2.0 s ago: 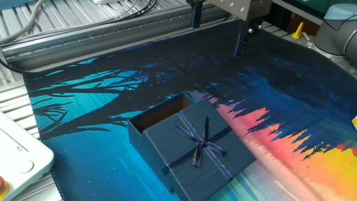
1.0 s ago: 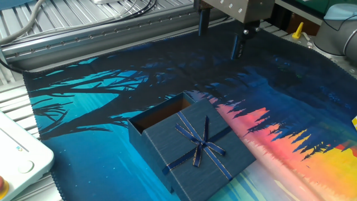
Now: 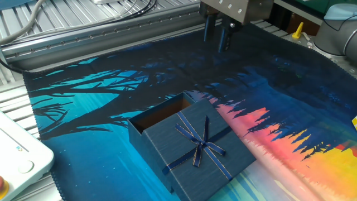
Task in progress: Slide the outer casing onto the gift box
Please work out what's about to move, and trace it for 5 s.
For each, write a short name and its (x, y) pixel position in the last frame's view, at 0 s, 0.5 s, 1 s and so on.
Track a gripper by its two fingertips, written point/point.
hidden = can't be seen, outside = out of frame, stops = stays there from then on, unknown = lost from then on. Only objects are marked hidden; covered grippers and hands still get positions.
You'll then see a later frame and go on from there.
black two-finger gripper: (208, 41)/(222, 52) (219, 44)/(224, 45) (221, 48)/(228, 49) (221, 49)/(229, 50) (220, 48)/(228, 49) (219, 47)/(227, 48) (219, 47)/(227, 47) (220, 47)/(228, 48) (225, 48)/(233, 49) (232, 48)/(240, 49) (226, 48)/(233, 49)

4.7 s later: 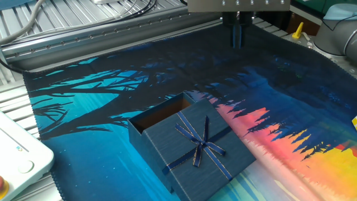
black two-finger gripper: (233, 48)/(241, 49) (221, 48)/(228, 49) (214, 51)/(222, 52) (221, 64)/(230, 65) (229, 78)/(241, 79) (241, 97)/(256, 99) (254, 124)/(268, 126) (261, 144)/(274, 147) (261, 153)/(274, 157) (263, 157)/(275, 161) (262, 153)/(274, 156)

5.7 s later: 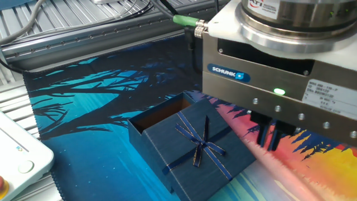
black two-finger gripper: (261, 146)/(272, 150) (252, 151)/(264, 156) (261, 151)/(273, 155) (273, 148)/(286, 152) (282, 151)/(294, 155) (283, 161)/(295, 165) (284, 172)/(296, 176) (270, 188)/(281, 193) (259, 199)/(270, 200) outside outside

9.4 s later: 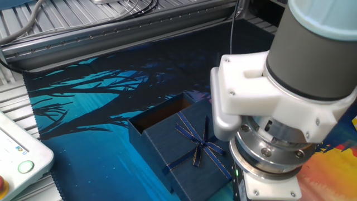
blue gift box lid with ribbon bow: (198, 149) (198, 149) (198, 149) (196, 146) (192, 143) (188, 138) (183, 133) (179, 129) (176, 125) (172, 121) (169, 118)
blue gift box base: (178, 140) (178, 140) (178, 140) (178, 140) (178, 140) (178, 140) (178, 140) (178, 140) (177, 138) (173, 134) (170, 131)
black two-finger gripper: (239, 194)/(241, 200) (235, 194)/(237, 200) (231, 191)/(233, 198) (228, 186)/(229, 194) (225, 180)/(226, 187) (221, 173)/(223, 180) (217, 166)/(218, 174) (213, 161)/(215, 168) (211, 156)/(212, 163) (207, 150)/(209, 158) (204, 146)/(206, 154)

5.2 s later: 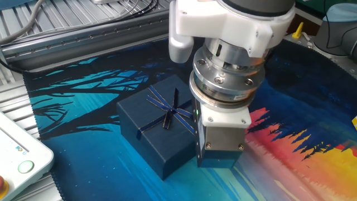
black two-finger gripper: (203, 145)/(205, 152) (200, 144)/(202, 151) (197, 143)/(199, 151) (190, 141)/(192, 148) (188, 141)/(189, 148) (198, 148)/(200, 155) (217, 164)/(219, 171) (225, 178)/(226, 185) (219, 182)/(220, 189) (209, 175)/(210, 183) (201, 169)/(203, 176)

